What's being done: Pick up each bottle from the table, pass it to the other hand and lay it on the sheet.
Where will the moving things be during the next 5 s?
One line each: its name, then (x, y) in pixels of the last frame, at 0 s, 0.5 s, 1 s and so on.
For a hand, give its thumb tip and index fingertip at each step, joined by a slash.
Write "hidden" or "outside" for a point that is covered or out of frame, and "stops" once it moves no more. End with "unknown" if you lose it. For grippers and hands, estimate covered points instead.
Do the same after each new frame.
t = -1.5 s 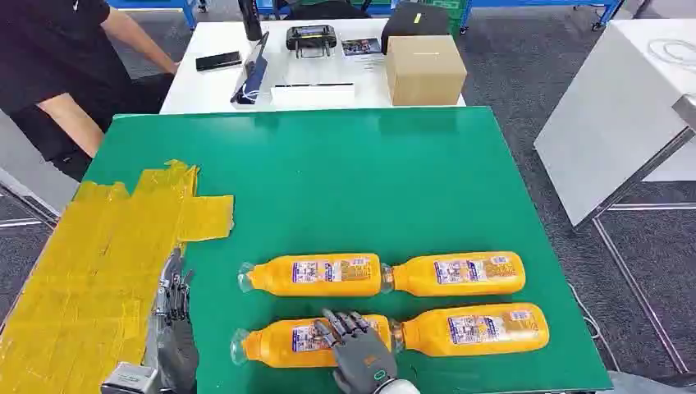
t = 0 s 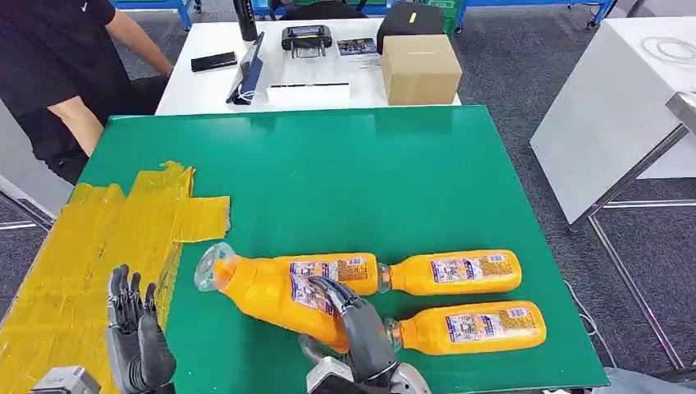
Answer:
orange detergent bottle: (283, 297) (278, 294) (274, 291) (220, 325) (211, 332) (201, 333) (190, 335) (149, 306) (134, 290) (140, 287) (147, 284)
left robot hand: (149, 318)/(123, 266) (195, 338)/(165, 275) (240, 359)/(207, 285) (232, 353)/(200, 274) (226, 349)/(190, 278) (221, 343)/(181, 287) (216, 336)/(173, 296) (184, 322)/(159, 270) (170, 314)/(159, 254) (171, 311)/(169, 250) (173, 308)/(179, 246)
right robot hand: (302, 338)/(310, 279) (297, 335)/(304, 272) (293, 331)/(299, 266) (258, 355)/(249, 294) (249, 361)/(238, 301) (245, 363)/(236, 292) (240, 365)/(234, 282) (265, 309)/(262, 241) (282, 286)/(277, 227) (291, 294)/(277, 238) (299, 302)/(278, 248)

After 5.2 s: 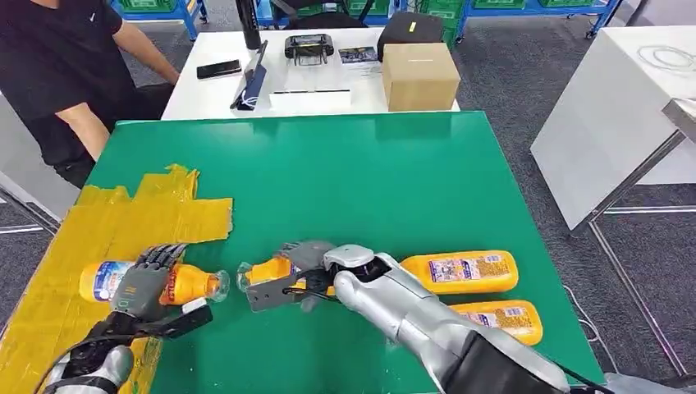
orange detergent bottle: (150, 283) (153, 288) (156, 293) (157, 279) (150, 189) (143, 100) (183, 84) (194, 85) stops
orange detergent bottle: (311, 274) (314, 275) (316, 277) (315, 275) (296, 264) (278, 254) (264, 244) (242, 265) (216, 293) (191, 322) (180, 336)
orange detergent bottle: (450, 272) (455, 271) (460, 270) stops
left robot hand: (174, 307)/(183, 245) (160, 310)/(173, 249) (147, 313)/(164, 253) (135, 316)/(155, 256) (129, 318)/(150, 254) (124, 320)/(144, 251) (148, 324)/(133, 254) (164, 333)/(137, 261) (177, 342)/(145, 269) (189, 352)/(154, 277) (186, 347)/(149, 306)
right robot hand: (302, 305)/(278, 253) (307, 303)/(289, 253) (312, 301)/(299, 253) (313, 298)/(306, 252) (300, 290)/(296, 244) (287, 282)/(287, 237) (274, 274)/(274, 227) (256, 293)/(253, 244) (236, 319)/(229, 268) (216, 345)/(206, 292) (206, 359)/(194, 304)
person's right hand: outside outside outside (134, 251)/(102, 292) (132, 183)/(133, 212) (130, 115)/(163, 132) (175, 106)/(204, 128) (186, 101)/(208, 122) (184, 94)/(204, 111) (183, 86)/(199, 100) (183, 85)/(198, 98)

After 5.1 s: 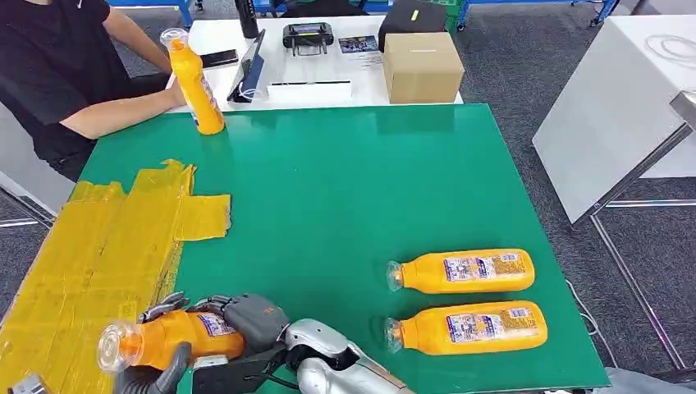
orange detergent bottle: (178, 338) (177, 342) (174, 341) (160, 328) (135, 315) (91, 319) (103, 330) (126, 325) (149, 320) (163, 317) (164, 312)
left robot hand: (185, 345)/(147, 312) (183, 345)/(141, 318) (179, 343)/(138, 316) (173, 328)/(140, 300) (160, 308)/(132, 283) (128, 301)/(94, 283) (169, 343)/(159, 298) (185, 339)/(180, 290) (202, 334)/(201, 281) (212, 332)/(214, 276) (179, 324)/(161, 263)
right robot hand: (204, 361)/(193, 306) (202, 365)/(194, 307) (198, 368)/(187, 295) (196, 371)/(185, 294) (194, 374)/(187, 291) (206, 375)/(195, 287) (251, 368)/(245, 273) (283, 374)/(278, 285) (315, 380)/(312, 296) (344, 385)/(336, 305) (381, 385)/(363, 313)

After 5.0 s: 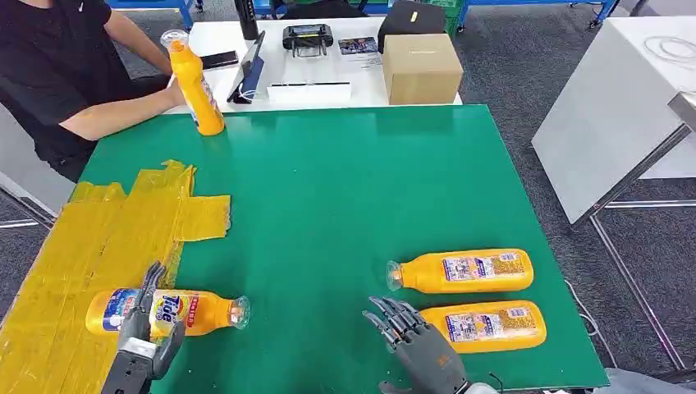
orange detergent bottle: (196, 85) (196, 85) (196, 85) (196, 85) (196, 85) (214, 84) stops
orange detergent bottle: (164, 312) (164, 312) (129, 212) (92, 108) (163, 89) (185, 87) stops
orange detergent bottle: (470, 329) (470, 329) (470, 329) (470, 329) (470, 329) (470, 325) (488, 351) (502, 372) (433, 368) (367, 323) (340, 265)
left robot hand: (179, 324)/(161, 263) (155, 321)/(140, 260) (102, 335)/(111, 259) (59, 346)/(87, 257) (60, 338)/(92, 251) (61, 333)/(96, 246) (73, 320)/(107, 239) (83, 309)/(117, 234) (77, 322)/(110, 247) (66, 334)/(103, 251) (130, 315)/(136, 241)
right robot hand: (381, 385)/(363, 313) (384, 386)/(367, 313) (446, 385)/(441, 312) (498, 381)/(506, 308) (487, 357)/(493, 291) (476, 357)/(473, 291) (502, 377)/(503, 326) (522, 392)/(525, 355) (451, 392)/(437, 335) (389, 357)/(380, 286) (354, 306)/(358, 243)
person's right hand: (183, 85)/(198, 98) (124, 197)/(116, 221) (111, 167)/(128, 188) (109, 130)/(146, 147) (159, 109)/(181, 131) (181, 108)/(200, 132) (179, 94)/(196, 111) (177, 83)/(194, 94) (169, 82)/(185, 93) stops

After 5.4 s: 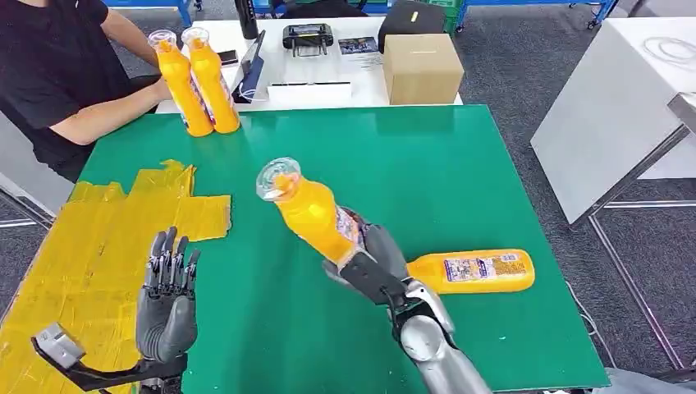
orange detergent bottle: (213, 84) (213, 84) (213, 84) (213, 84) (213, 84) (213, 84) (213, 84) (213, 84) (222, 88) (230, 91) (234, 91)
orange detergent bottle: (184, 87) (184, 87) (184, 87) (184, 87) (184, 87) (184, 87) (184, 87) (184, 87) (192, 90) (201, 93) (205, 94)
orange detergent bottle: (319, 218) (217, 250) (174, 285) (168, 297) (163, 307) (159, 301) (148, 290) (127, 305) (121, 305) (132, 293) (142, 283)
left robot hand: (182, 299)/(162, 233) (209, 310)/(174, 250) (204, 320)/(174, 250) (212, 321)/(179, 265) (218, 322)/(183, 278) (209, 315)/(158, 284) (188, 305)/(118, 286) (159, 319)/(117, 283) (151, 321)/(135, 276) (157, 309)/(147, 256) (154, 313)/(151, 254)
right robot hand: (325, 264)/(341, 208) (250, 292)/(248, 234) (215, 318)/(209, 264) (212, 325)/(199, 272) (209, 331)/(192, 279) (224, 336)/(216, 271) (257, 330)/(258, 252) (310, 301)/(304, 232) (337, 286)/(336, 209) (328, 281)/(334, 197) (324, 275)/(327, 190)
person's right hand: (171, 79)/(187, 90) (171, 79)/(187, 90) (171, 79)/(187, 90) (171, 79)/(187, 90) (171, 79)/(187, 90) (171, 79)/(187, 90) (171, 79)/(187, 90) (171, 79)/(187, 90) (178, 79)/(194, 90) (186, 80)/(202, 90) (189, 80)/(206, 90)

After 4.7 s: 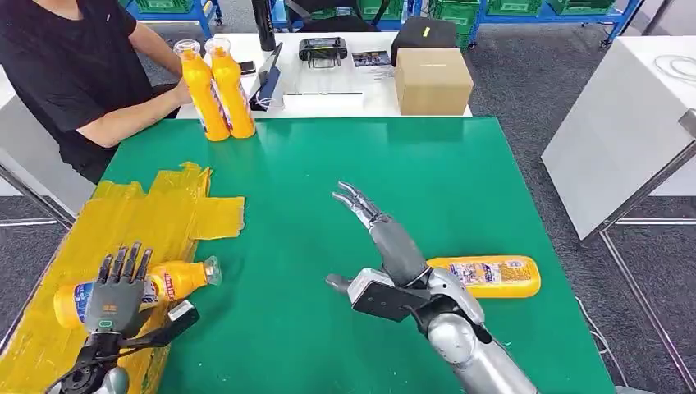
orange detergent bottle: (203, 94) (207, 94) (201, 90) (197, 89) (194, 88) (190, 87) (195, 87) stops
orange detergent bottle: (134, 292) (148, 276) (153, 286) (138, 234) (117, 167) (97, 99) (130, 94) (163, 89) (170, 88) stops
left robot hand: (155, 307)/(149, 249) (152, 318)/(152, 258) (136, 320)/(135, 263) (125, 321)/(132, 264) (116, 323)/(132, 262) (107, 324)/(132, 261) (114, 313)/(140, 251) (121, 302)/(148, 241) (123, 301)/(152, 241) stops
right robot hand: (327, 279)/(333, 194) (322, 272)/(323, 188) (324, 281)/(325, 199) (363, 289)/(365, 214) (411, 297)/(415, 230) (459, 305)/(465, 246) (482, 305)/(487, 250) (504, 305)/(509, 255) (501, 306)/(505, 256) (491, 307)/(494, 257) (481, 308)/(483, 258)
person's right hand: (188, 81)/(204, 90) (190, 79)/(207, 90) (156, 94)/(167, 104) (140, 103)/(155, 115) (129, 110)/(150, 126) (117, 118)/(145, 136) (128, 88)/(149, 102) (139, 58)/(154, 69) (148, 64)/(162, 74) (157, 78)/(171, 88) (165, 93)/(181, 102)

